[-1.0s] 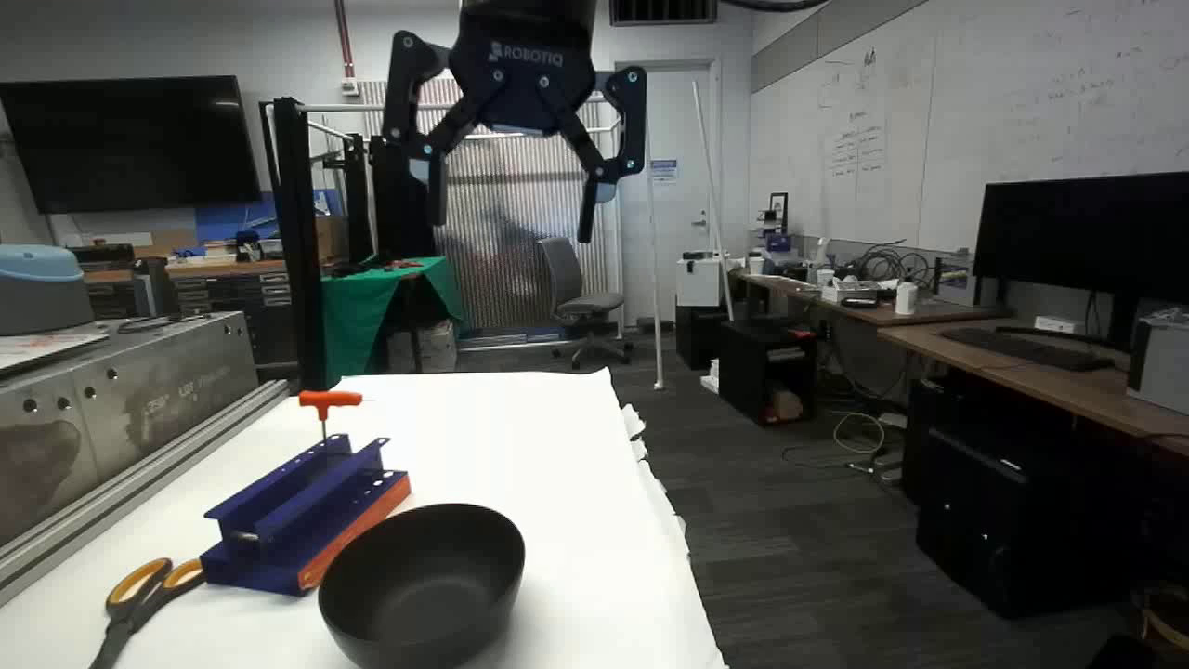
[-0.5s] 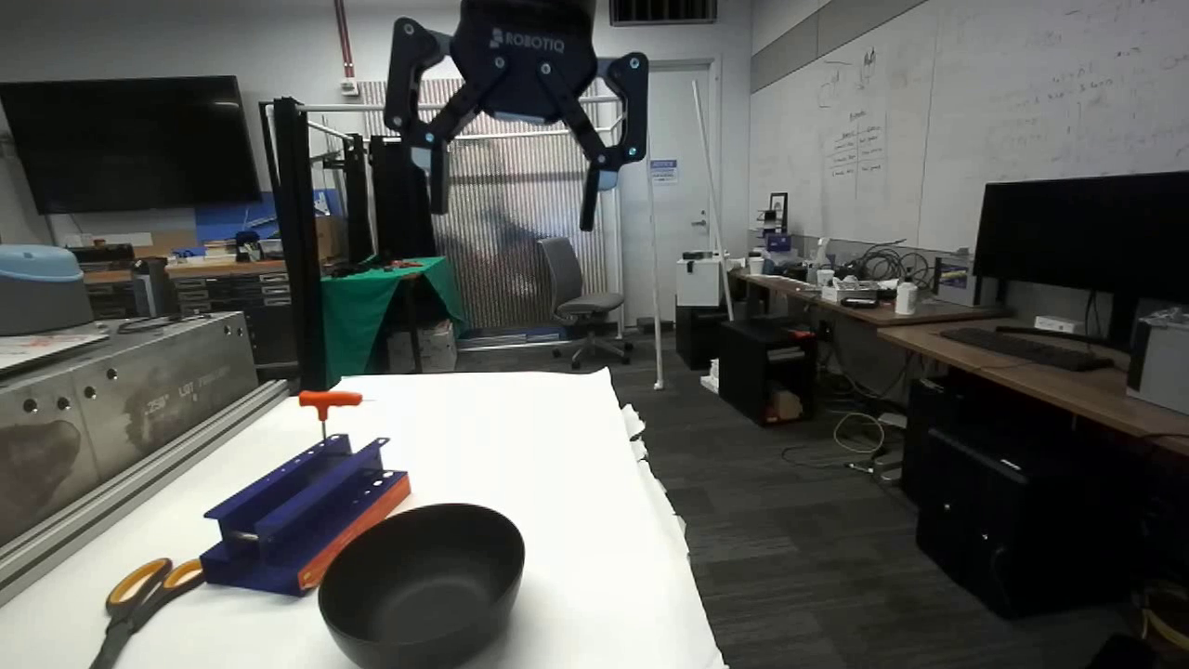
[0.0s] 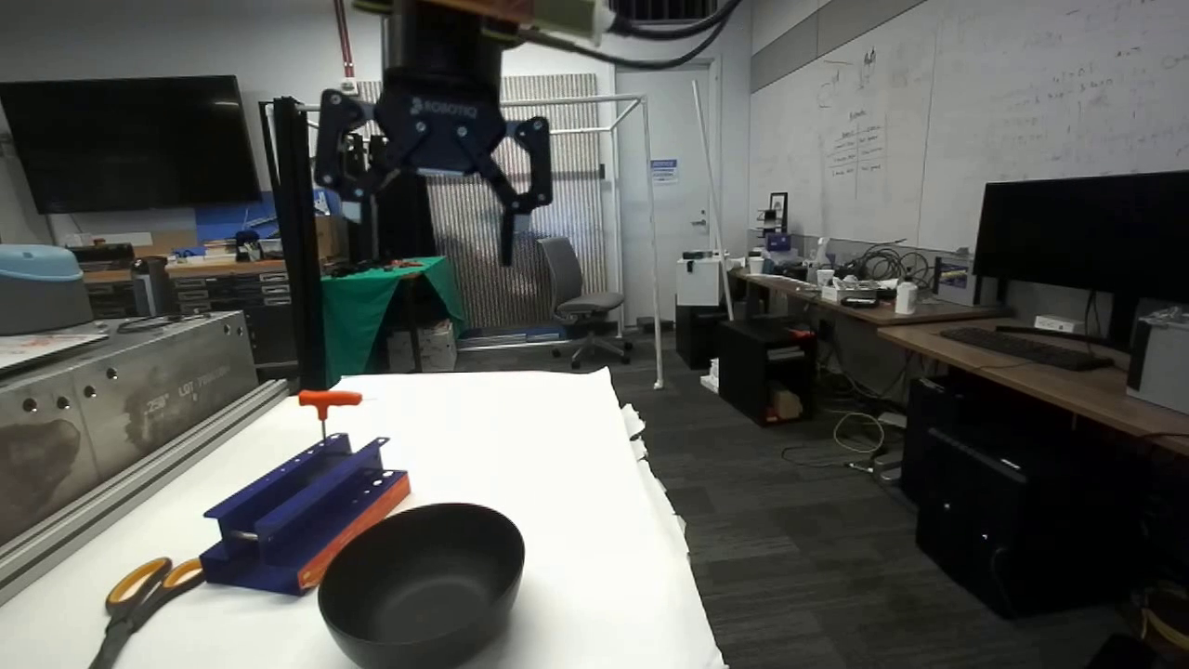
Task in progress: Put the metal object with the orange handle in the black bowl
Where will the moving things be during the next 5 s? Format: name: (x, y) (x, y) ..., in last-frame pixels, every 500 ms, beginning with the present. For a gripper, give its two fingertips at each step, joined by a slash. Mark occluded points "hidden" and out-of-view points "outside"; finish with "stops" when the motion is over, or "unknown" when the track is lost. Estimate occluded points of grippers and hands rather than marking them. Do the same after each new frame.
orange T-handle hex key: (327, 420) (327, 420) (327, 420) (327, 420) (327, 420) (327, 420) (327, 420) (326, 420) (325, 416) (334, 376) (379, 331)
gripper: (502, 270)/(378, 266) (393, 335)/(293, 349) (382, 358)/(300, 374) (355, 390)/(289, 390) (358, 394)/(302, 389) (364, 393)/(332, 381) (354, 398)/(333, 383) (346, 414)/(336, 406) (334, 410)/(331, 407) (339, 367)/(335, 364) (386, 296)/(383, 299)

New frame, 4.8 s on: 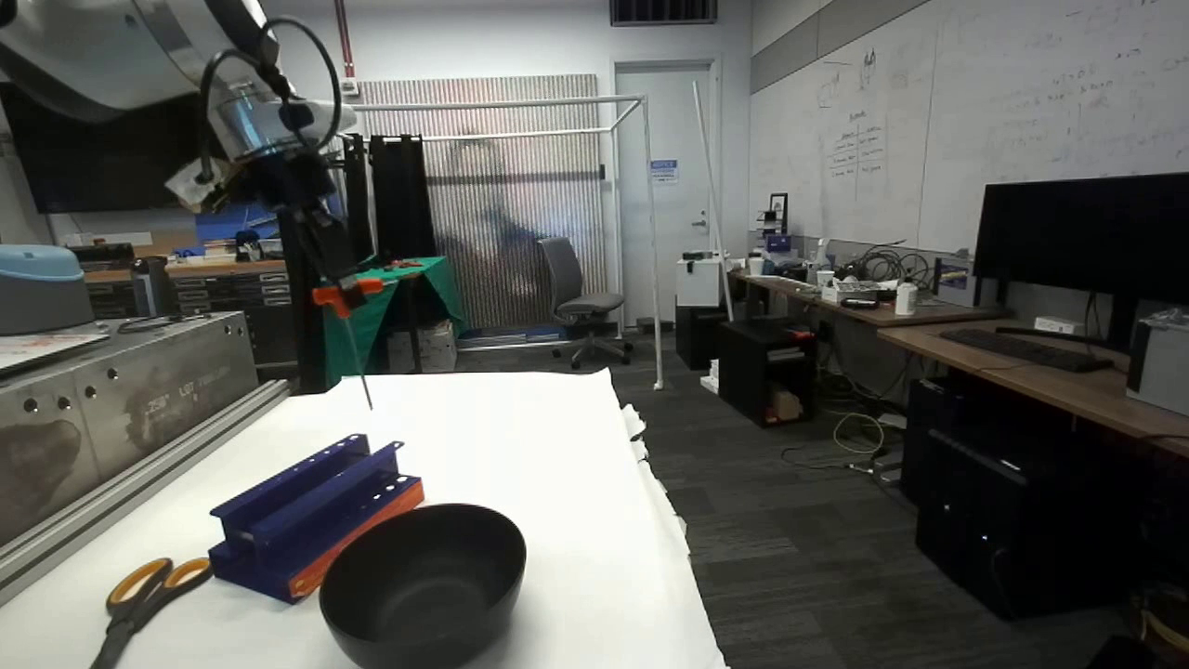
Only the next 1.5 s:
orange T-handle hex key: (349, 320) (422, 349) (444, 440) (461, 530)
gripper: (361, 307)/(357, 307) (433, 325)/(431, 330) (475, 442)/(472, 445) (464, 496)/(458, 500)

